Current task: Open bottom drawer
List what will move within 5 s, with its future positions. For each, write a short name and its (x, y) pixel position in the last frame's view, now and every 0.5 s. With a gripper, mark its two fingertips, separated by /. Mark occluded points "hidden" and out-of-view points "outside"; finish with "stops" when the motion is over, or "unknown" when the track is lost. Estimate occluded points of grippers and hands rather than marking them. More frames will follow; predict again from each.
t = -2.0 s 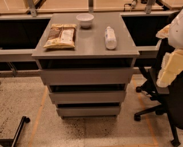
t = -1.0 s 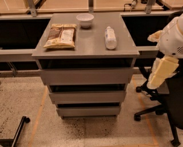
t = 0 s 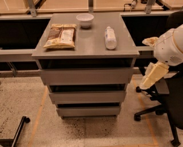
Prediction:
robot gripper: (143, 87)/(142, 42) (134, 95)/(136, 53) (127, 100)/(131, 62) (122, 104)/(127, 69) (116, 108)/(121, 76) (112, 111)/(117, 82) (112, 112)/(117, 83) (109, 113)/(115, 87) (108, 114)/(113, 89) (108, 116)/(113, 91) (110, 120)/(114, 95)

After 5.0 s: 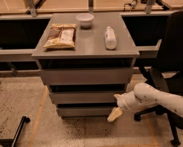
robot gripper: (110, 120)/(114, 95) (110, 122)/(114, 99) (109, 123)/(115, 100) (108, 124)/(116, 103) (108, 125)/(117, 105) (108, 123)/(117, 105) (107, 120)/(115, 104) (105, 118)/(113, 103) (105, 116)/(113, 102) (103, 117)/(111, 102) (101, 118)/(111, 103)

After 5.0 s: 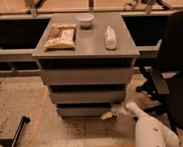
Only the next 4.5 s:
grey bottom drawer: (88, 110) (88, 111) (88, 113) (88, 114) (88, 115) (88, 116) (88, 116) (88, 119) (89, 123) (89, 125)
robot gripper: (101, 118)/(111, 103) (102, 115)/(108, 106) (103, 114)/(105, 111) (102, 116)/(105, 112) (102, 119)/(106, 113) (101, 122)/(107, 113) (101, 124)/(108, 114) (102, 130)/(109, 118) (103, 135)/(109, 123) (104, 139)/(110, 126)

